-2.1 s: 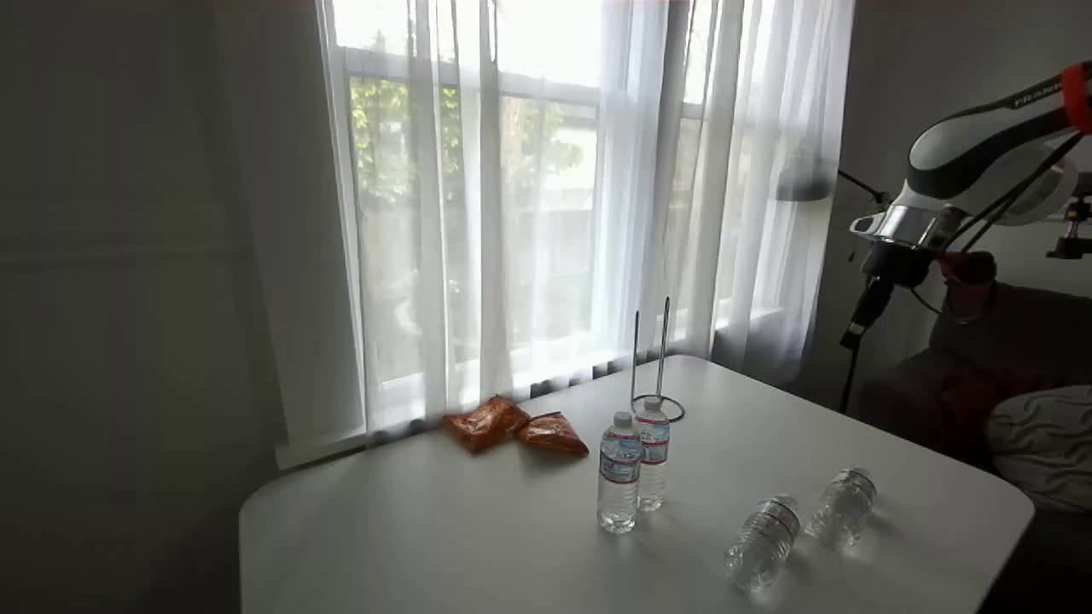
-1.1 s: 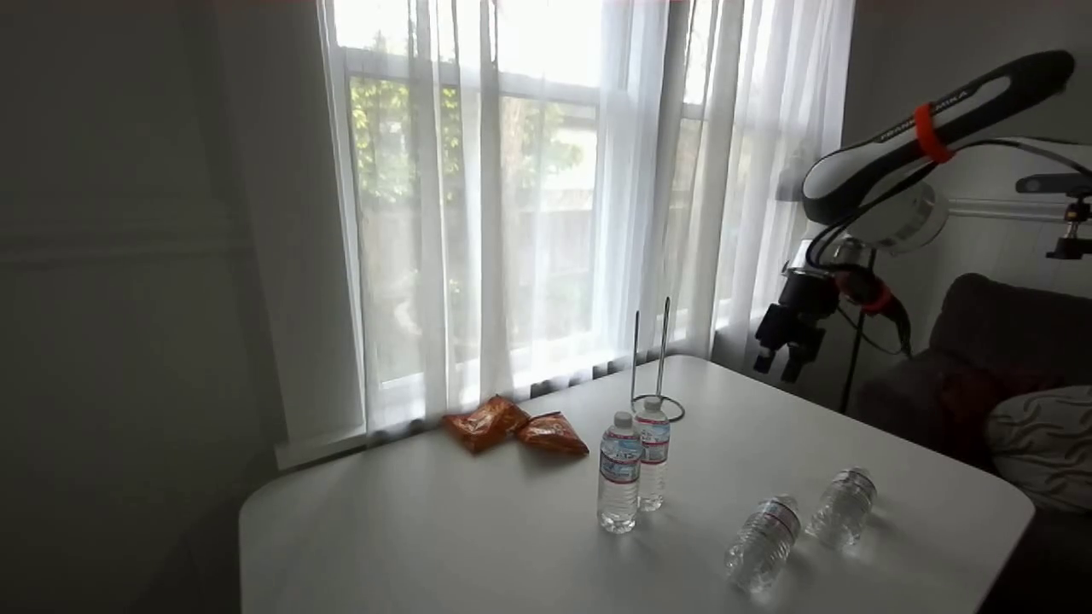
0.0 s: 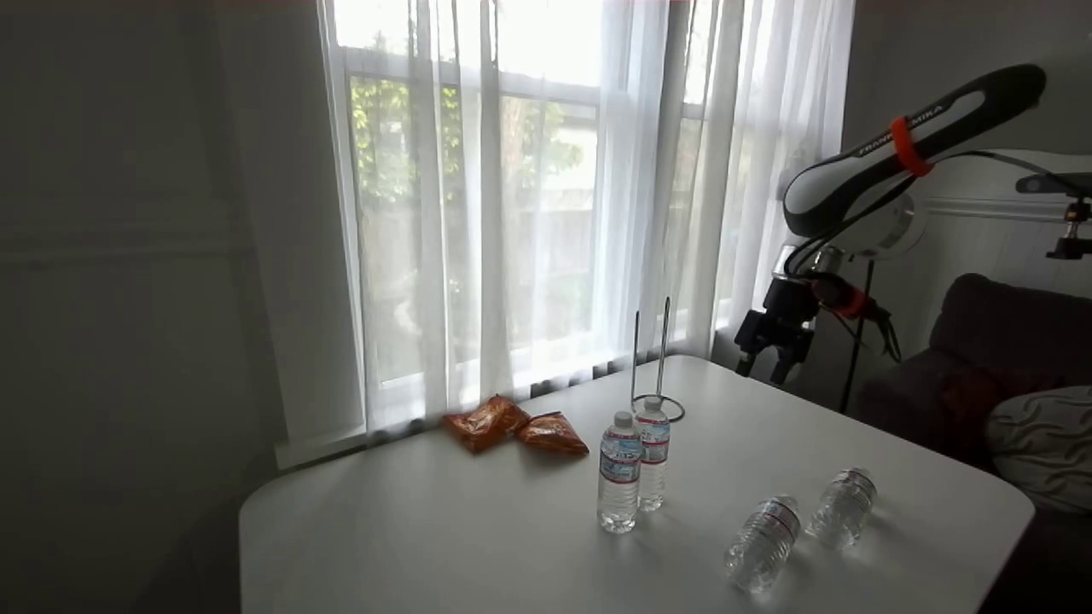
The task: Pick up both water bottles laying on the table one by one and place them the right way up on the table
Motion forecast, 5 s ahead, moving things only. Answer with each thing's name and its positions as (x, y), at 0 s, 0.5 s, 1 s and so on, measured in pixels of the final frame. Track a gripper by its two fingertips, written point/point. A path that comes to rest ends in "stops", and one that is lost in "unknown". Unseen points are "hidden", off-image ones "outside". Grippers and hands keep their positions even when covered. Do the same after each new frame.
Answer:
clear plastic water bottle: (764, 542) (764, 542) (764, 542) (764, 542) (764, 542) (764, 542) (764, 542) (764, 542) (762, 541) (754, 535) (744, 521)
gripper: (777, 384)/(745, 377) (796, 402)/(755, 403) (825, 451)/(771, 452) (848, 481)/(790, 481) (842, 490)/(781, 488) (823, 502)/(761, 494) (809, 515)/(747, 504) (796, 516)/(736, 502) (795, 525)/(739, 512) (778, 521)/(743, 513) (763, 507)/(734, 500)

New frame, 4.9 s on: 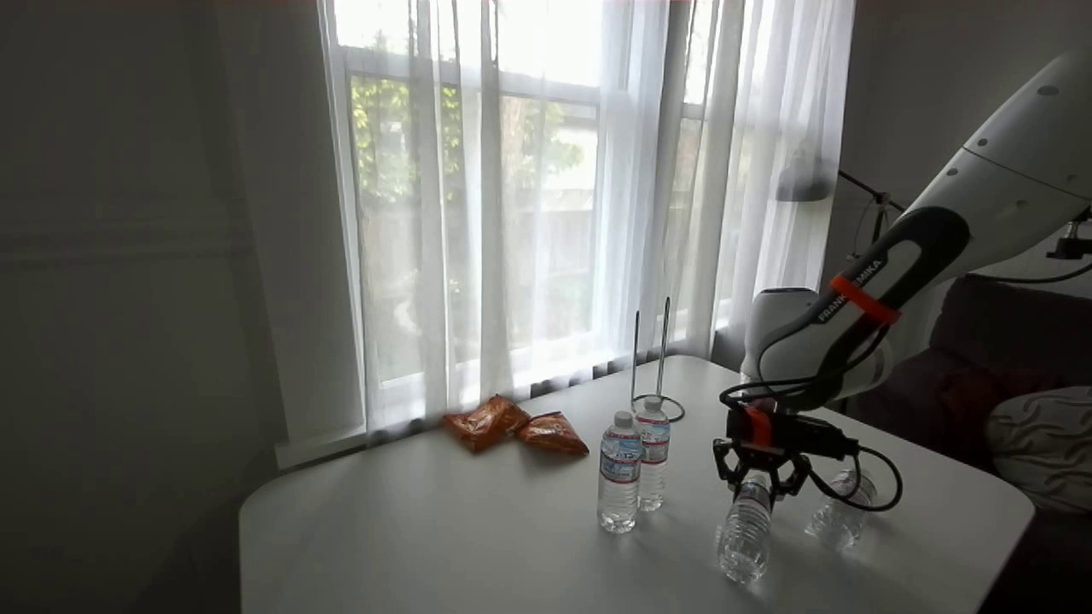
clear plastic water bottle: (747, 527) (736, 505) (728, 479) (716, 463) (721, 465) (734, 465) (736, 460) (741, 463) (743, 474) (737, 476) (724, 473)
gripper: (768, 511)/(738, 505) (751, 490)/(723, 484) (742, 456)/(714, 453) (731, 435)/(704, 431) (733, 437)/(705, 434) (752, 434)/(724, 432) (754, 426)/(724, 424) (754, 425)/(724, 425) (755, 436)/(726, 436) (752, 446)/(723, 447) (739, 433)/(711, 433)

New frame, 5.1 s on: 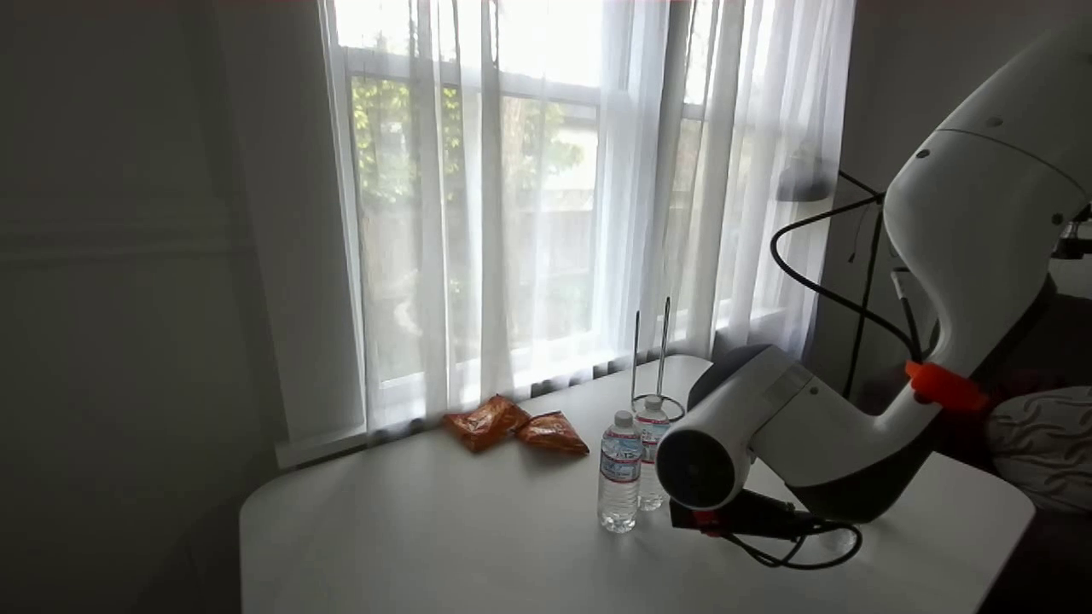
clear plastic water bottle: (720, 472) (707, 471) (700, 471) stops
gripper: (737, 435)/(708, 434) (723, 438)/(695, 436) (714, 440)/(686, 439) (719, 445)/(670, 443) (717, 443)/(660, 444) (720, 451)/(663, 457) (742, 474)/(685, 484) (785, 474)/(726, 493) (838, 459)/(779, 480) (870, 450)/(810, 470) (878, 455)/(816, 473)

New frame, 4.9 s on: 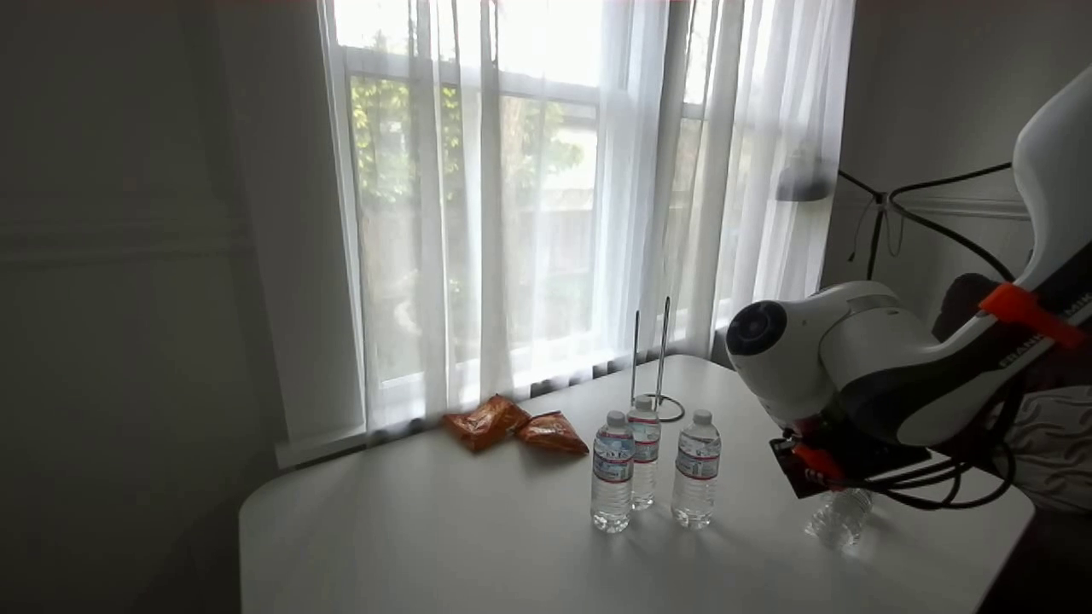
clear plastic water bottle: (843, 508) (843, 508) (843, 508) (843, 508) (843, 508) (843, 508) (843, 508) (842, 507) (830, 501) (808, 490) (789, 467)
gripper: (873, 452)/(812, 472) (882, 461)/(819, 474) (896, 475)/(831, 475) (909, 476)/(843, 474) (908, 476)/(842, 471) (897, 482)/(834, 470) (885, 494)/(824, 478) (875, 499)/(817, 479) (858, 495)/(820, 481) (826, 483)/(798, 473) (805, 450)/(778, 442)

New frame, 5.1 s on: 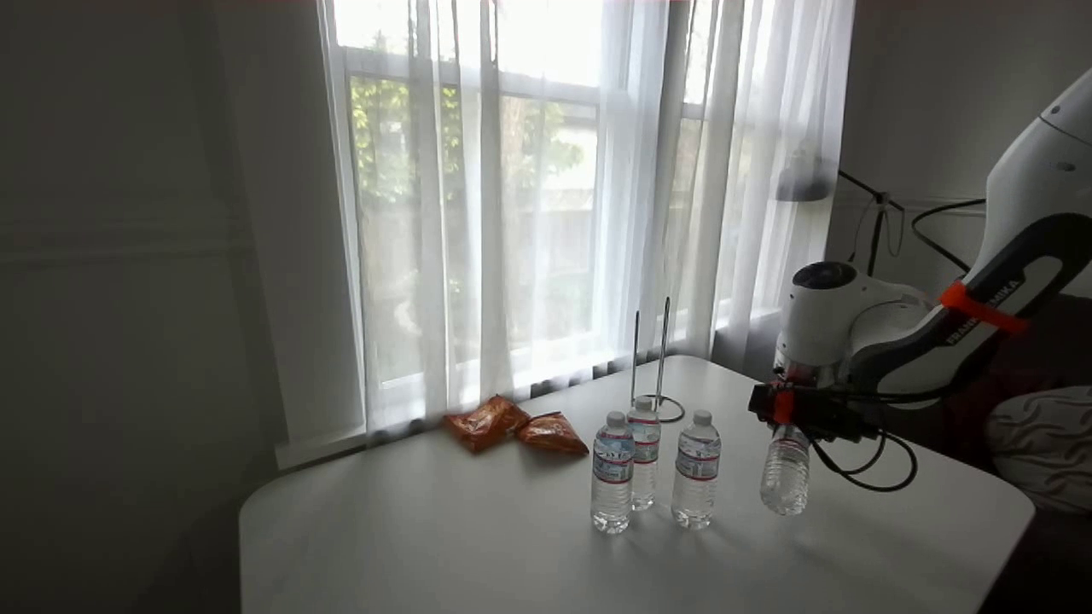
clear plastic water bottle: (787, 464) (779, 448) (779, 448) (781, 440) (770, 425) (766, 423) (765, 427) (761, 427) (758, 425) (754, 427) (760, 437)
gripper: (803, 446)/(776, 437) (793, 421)/(766, 413) (790, 422)/(763, 414) (793, 410)/(766, 404) (779, 396)/(752, 391) (775, 396)/(749, 393) (781, 404)/(754, 401) (782, 405)/(755, 401) (772, 395)/(745, 390) (771, 404)/(744, 400) (777, 415)/(747, 411)

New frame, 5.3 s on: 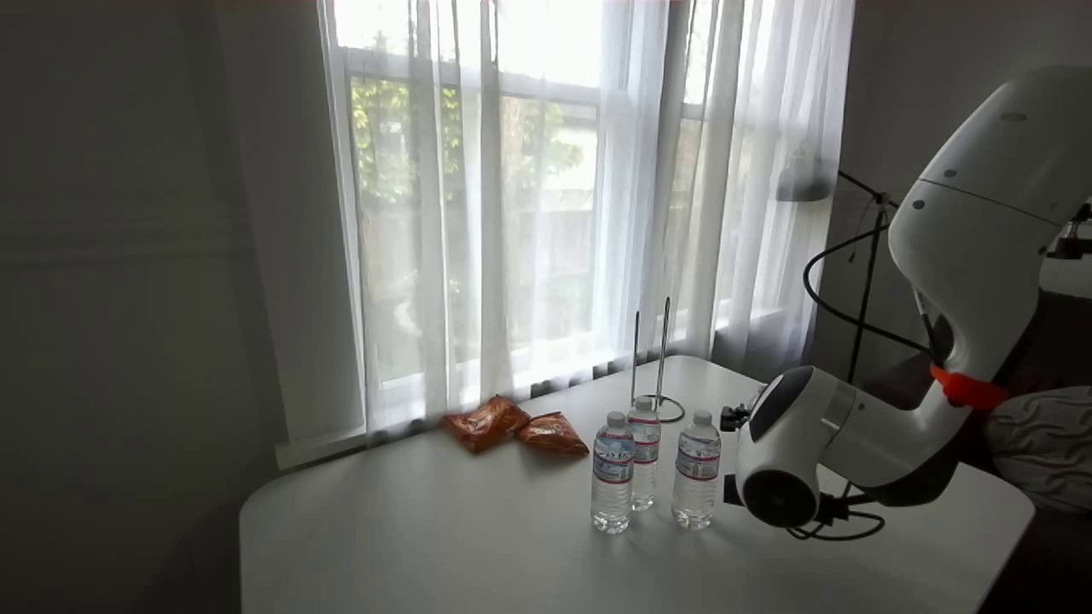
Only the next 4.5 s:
gripper: (786, 416)/(741, 410) (791, 419)/(738, 412) (790, 422)/(736, 415) (790, 403)/(737, 395) (793, 396)/(741, 388) (816, 379)/(762, 372) (840, 376)/(783, 363) (860, 378)/(801, 360) (872, 369)/(811, 352) (873, 362)/(811, 345)

